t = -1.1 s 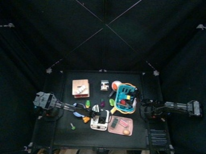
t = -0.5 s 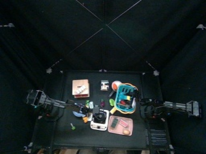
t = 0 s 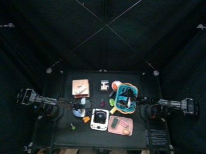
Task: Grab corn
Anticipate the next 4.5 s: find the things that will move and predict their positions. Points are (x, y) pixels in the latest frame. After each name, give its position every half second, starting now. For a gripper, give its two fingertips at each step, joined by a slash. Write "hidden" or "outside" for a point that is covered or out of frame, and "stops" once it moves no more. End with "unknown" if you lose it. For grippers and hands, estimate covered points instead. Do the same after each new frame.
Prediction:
left gripper: (84, 100)/(83, 115) (75, 96)/(77, 111) (72, 93)/(79, 104) (73, 95)/(84, 105) (77, 98)/(88, 109) (80, 99)/(90, 109) (81, 99)/(91, 108) stops
right gripper: (128, 105)/(128, 91) (122, 103)/(122, 90) (117, 102)/(119, 89) stops

